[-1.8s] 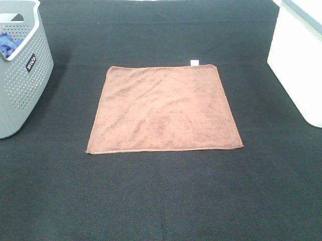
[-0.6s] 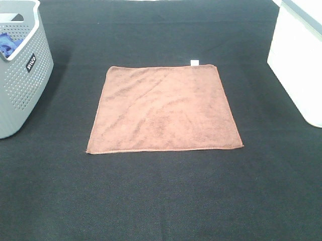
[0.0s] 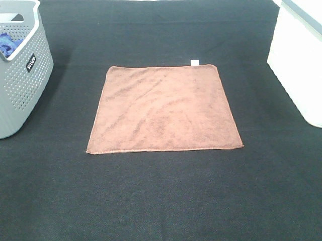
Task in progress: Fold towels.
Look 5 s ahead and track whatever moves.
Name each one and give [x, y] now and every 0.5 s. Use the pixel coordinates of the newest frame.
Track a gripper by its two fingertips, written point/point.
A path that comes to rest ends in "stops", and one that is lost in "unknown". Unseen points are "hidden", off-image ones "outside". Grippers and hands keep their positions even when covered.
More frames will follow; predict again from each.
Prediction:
left gripper: outside outside outside outside outside outside [19, 124]/[13, 134] [45, 129]/[28, 142] [80, 132]/[56, 147] [101, 129]/[79, 144] [116, 126]/[95, 138]
right gripper: outside outside outside outside outside outside [274, 136]/[318, 145] [258, 126]/[301, 137] [239, 118]/[275, 132] [228, 119]/[257, 134] [215, 124]/[243, 137]

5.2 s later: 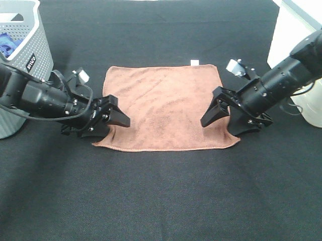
orange towel: [165, 109] [168, 109] [165, 114] [163, 133] [163, 107] [159, 98] [160, 101] [161, 102] [162, 102] [161, 102] [148, 99]
left gripper: [130, 125]/[109, 135] [119, 137]/[114, 139] [103, 147]/[99, 150] [96, 170]/[92, 173] [101, 105]/[98, 108] [102, 73]/[99, 76] [115, 82]/[111, 85] [114, 88]/[110, 91] [112, 95]/[108, 98] [110, 100]/[106, 103] [98, 87]/[94, 90]
right gripper: [202, 125]/[230, 134] [221, 134]/[225, 136] [228, 140]/[232, 141] [235, 163]/[239, 165] [225, 92]/[229, 94] [216, 85]/[220, 86] [213, 90]/[218, 92] [212, 94]/[225, 98] [211, 97]/[233, 104] [210, 101]/[240, 109] [211, 102]/[241, 111]

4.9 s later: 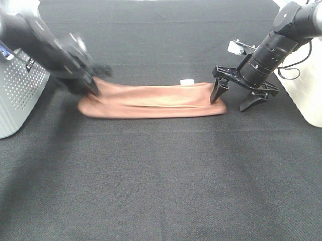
orange towel: [150, 100] [130, 88] [147, 93] [161, 99] stops
left gripper: [99, 93]/[95, 95] [90, 52]/[86, 54] [136, 65]/[132, 68] [177, 76]/[164, 82] [162, 47]/[142, 57] [147, 33]/[126, 45] [141, 37]/[121, 49] [141, 39]/[122, 51] [132, 37]/[110, 44] [97, 22]/[81, 23] [50, 5]/[43, 8]
right gripper: [211, 102]/[241, 110] [211, 102]/[241, 111] [209, 102]/[239, 112] [207, 100]/[235, 112] [192, 84]/[221, 100] [167, 71]/[192, 89] [151, 70]/[173, 85] [175, 82]/[199, 93] [195, 70]/[225, 79] [219, 61]/[254, 67] [252, 67]/[294, 71]

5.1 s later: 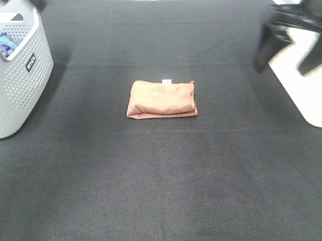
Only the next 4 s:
right gripper: [258, 70]/[302, 74] [319, 122]/[321, 129] outside outside outside outside outside outside outside

